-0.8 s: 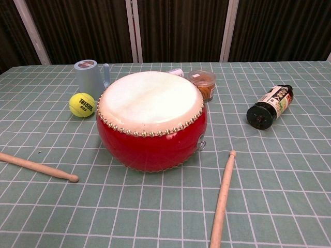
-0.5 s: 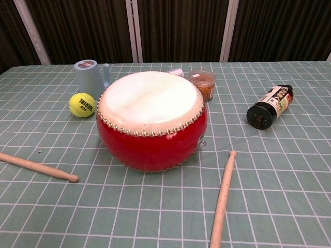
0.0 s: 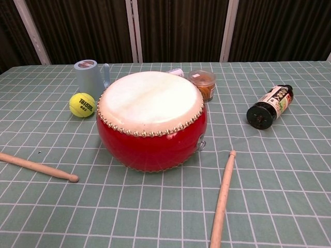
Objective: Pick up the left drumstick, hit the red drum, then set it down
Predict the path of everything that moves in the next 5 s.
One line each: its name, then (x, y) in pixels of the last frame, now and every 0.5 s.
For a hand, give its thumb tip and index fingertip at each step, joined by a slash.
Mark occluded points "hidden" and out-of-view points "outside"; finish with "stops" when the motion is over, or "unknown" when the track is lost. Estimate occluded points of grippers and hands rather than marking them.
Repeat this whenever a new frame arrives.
wooden drumstick: (34, 166) (34, 166) (34, 166) (34, 166) (34, 166) (37, 164) (41, 130) (61, 60) (96, 62) (110, 81) (121, 46)
five-fingered robot hand: outside outside outside outside (9, 166)/(18, 153) (17, 164)/(23, 155) (19, 133)/(21, 123) (40, 70)/(40, 56) (77, 70)/(77, 58) (92, 86)/(93, 76) (101, 55)/(101, 41)

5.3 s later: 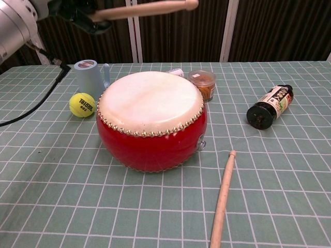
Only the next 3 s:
wooden drumstick: (132, 11) (99, 82) (82, 91) (62, 126) (61, 160) (69, 173) (69, 173)
five-fingered robot hand: (110, 25)/(109, 7) (80, 85)/(81, 75) (65, 97)/(65, 86) (46, 128)/(47, 119) (36, 157)/(49, 140) (22, 162)/(55, 113) outside

